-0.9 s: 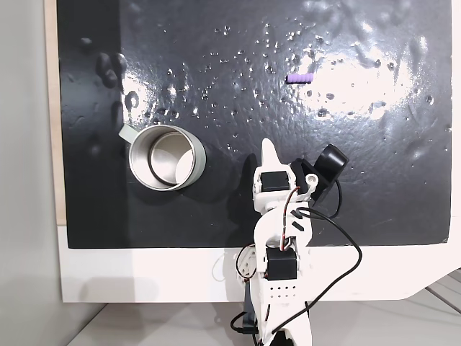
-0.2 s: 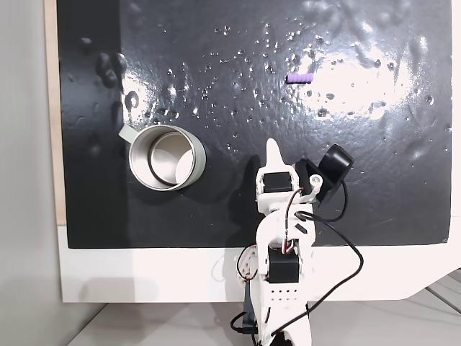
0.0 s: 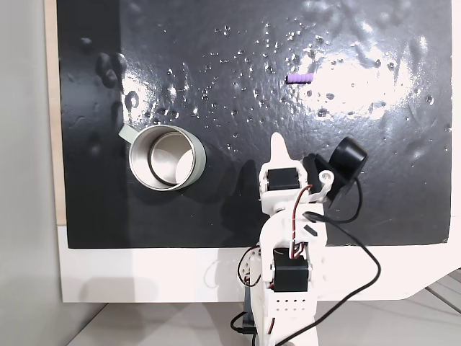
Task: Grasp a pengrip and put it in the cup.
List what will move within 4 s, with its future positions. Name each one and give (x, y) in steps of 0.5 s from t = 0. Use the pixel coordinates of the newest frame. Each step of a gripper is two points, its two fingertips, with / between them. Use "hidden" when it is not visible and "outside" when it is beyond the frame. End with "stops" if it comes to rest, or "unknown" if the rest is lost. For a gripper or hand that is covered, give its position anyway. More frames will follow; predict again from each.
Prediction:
purple pen grip: (300, 79) (300, 79) (300, 79) (300, 79) (300, 79) hidden (305, 56) hidden hidden
gripper: (281, 134)/(281, 134) (303, 85)/(308, 64) (305, 82)/(316, 39) (300, 94)/(307, 60) (305, 95)/(310, 75) (307, 91)/(307, 90) (321, 65)/(322, 64) (275, 66)/(275, 64) (178, 140)/(177, 139)

